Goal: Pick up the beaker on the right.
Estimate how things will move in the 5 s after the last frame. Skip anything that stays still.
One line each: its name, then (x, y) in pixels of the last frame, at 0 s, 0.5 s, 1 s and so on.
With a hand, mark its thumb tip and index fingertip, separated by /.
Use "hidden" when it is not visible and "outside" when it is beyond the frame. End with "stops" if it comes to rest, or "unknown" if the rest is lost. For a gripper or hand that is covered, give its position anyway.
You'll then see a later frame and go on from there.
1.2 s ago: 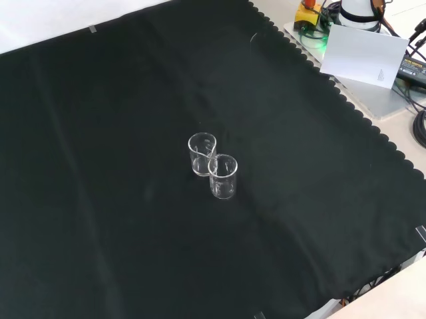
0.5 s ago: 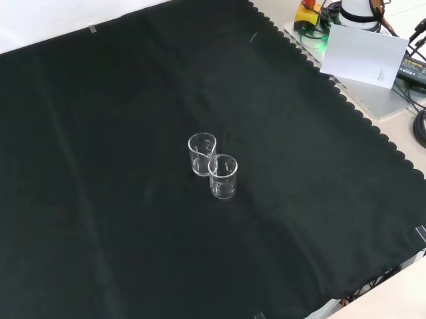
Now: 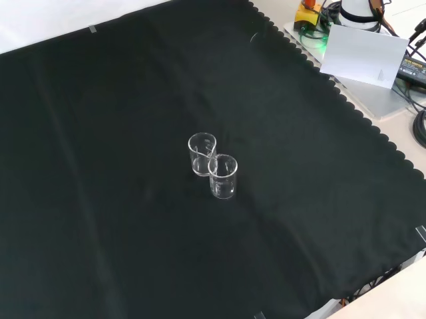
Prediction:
white five-fingered robot hand: outside outside (224, 20)/(175, 9) (223, 52)/(175, 46) (225, 75)/(176, 73) (224, 92)/(175, 94) (219, 105)/(171, 111) (214, 118)/(168, 127) (217, 123)/(170, 133) (219, 127)/(172, 139) (221, 132)/(174, 145)

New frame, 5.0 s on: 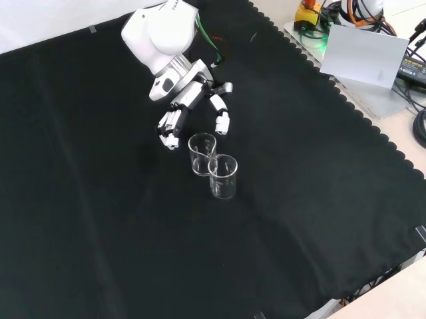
clear glass beaker: (202, 154) (202, 154) (202, 154) (202, 154) (202, 154) (202, 154) (202, 154) (203, 150) (203, 148) (199, 138) (196, 130)
white five-fingered robot hand: (221, 132)/(174, 145) (222, 138)/(176, 150) (223, 143)/(178, 154) (223, 147)/(178, 157) (222, 149)/(178, 159) (221, 150)/(177, 159) (221, 151)/(180, 161) (219, 146)/(186, 155) (221, 146)/(186, 150) (218, 136)/(182, 138) (215, 130)/(179, 130)

